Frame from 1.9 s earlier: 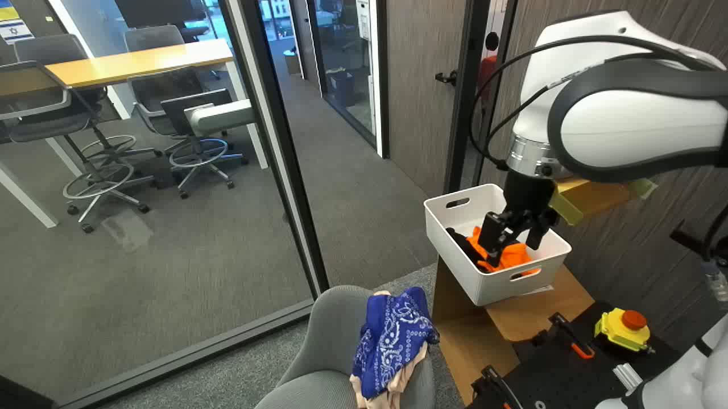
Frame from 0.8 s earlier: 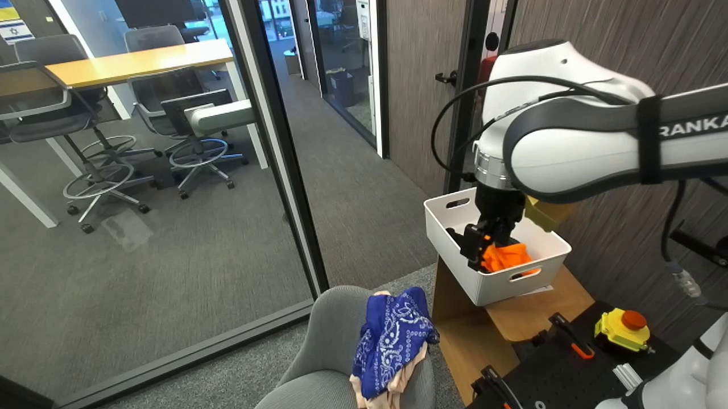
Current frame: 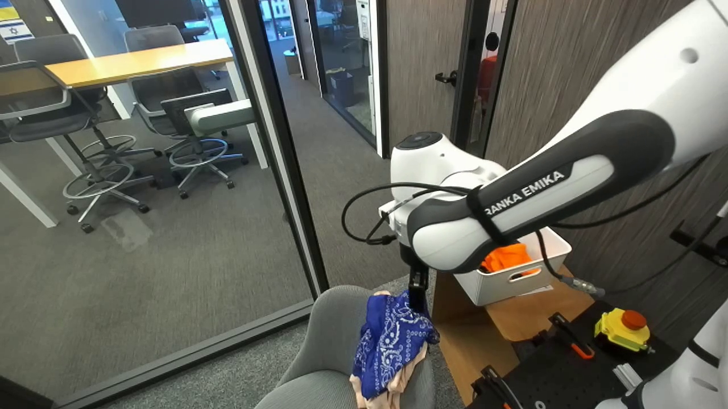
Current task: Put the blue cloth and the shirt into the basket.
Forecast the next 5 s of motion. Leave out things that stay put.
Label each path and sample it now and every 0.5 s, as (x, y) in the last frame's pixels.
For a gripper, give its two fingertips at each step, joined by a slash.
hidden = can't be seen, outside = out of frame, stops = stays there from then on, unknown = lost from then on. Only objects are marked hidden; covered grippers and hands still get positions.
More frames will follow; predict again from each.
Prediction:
gripper: (422, 277)/(419, 309) (397, 297)/(408, 329) (384, 306)/(406, 333) (379, 308)/(406, 331) (381, 308)/(408, 329) (386, 311)/(414, 331) (392, 312)/(420, 332) (394, 313)/(422, 332) (395, 314)/(421, 333) (400, 318)/(410, 326) (404, 321)/(406, 323)

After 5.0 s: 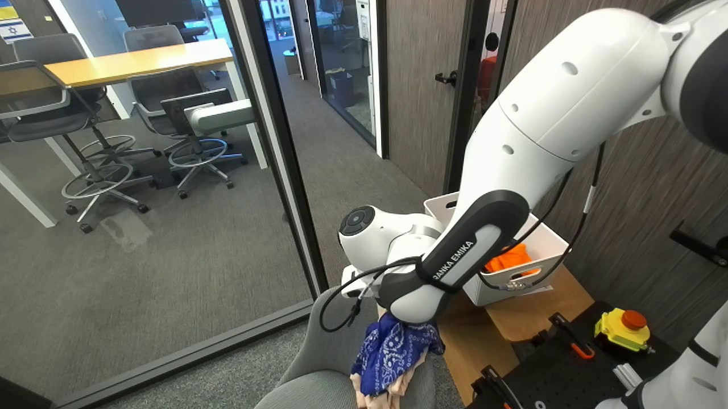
blue patterned cloth: (396, 344) (400, 338) (415, 307) (433, 274) (458, 242) (495, 200) (530, 178) (556, 163) (581, 148) (590, 145) (560, 174)
peach printed shirt: (389, 362) (391, 359) (397, 347) (404, 331) (417, 309) (438, 276) (477, 244) (492, 229) (508, 214) (514, 209) (505, 227)
gripper: (404, 321)/(406, 323) (413, 309)/(415, 311) (433, 271)/(435, 272) (452, 238)/(453, 239) (475, 210)/(475, 212) (505, 172)/(505, 173) (531, 148)/(530, 151) (565, 121)/(564, 123) (598, 92)/(596, 94) (606, 85)/(603, 88) (566, 120)/(564, 122)

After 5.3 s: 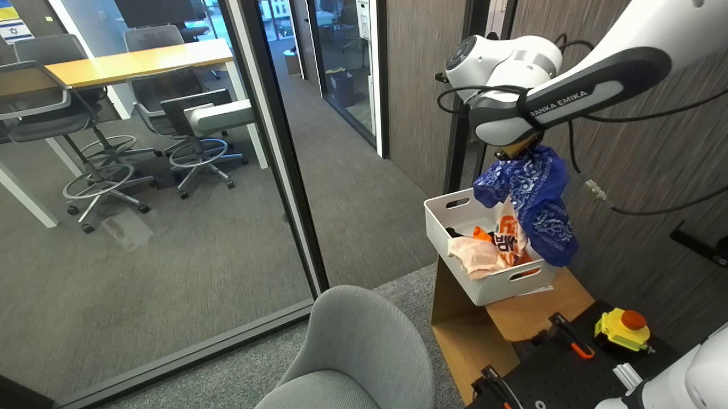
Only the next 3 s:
blue patterned cloth: (531, 200) (520, 222) (510, 243) stops
peach printed shirt: (496, 244) (489, 249) (481, 253) (480, 255) (475, 259) stops
gripper: (536, 154)/(533, 156) (497, 208)/(495, 209) (481, 231)/(479, 232) (475, 241)/(469, 245) (482, 242)/(462, 253) (502, 236)/(475, 251) (513, 238)/(481, 252)

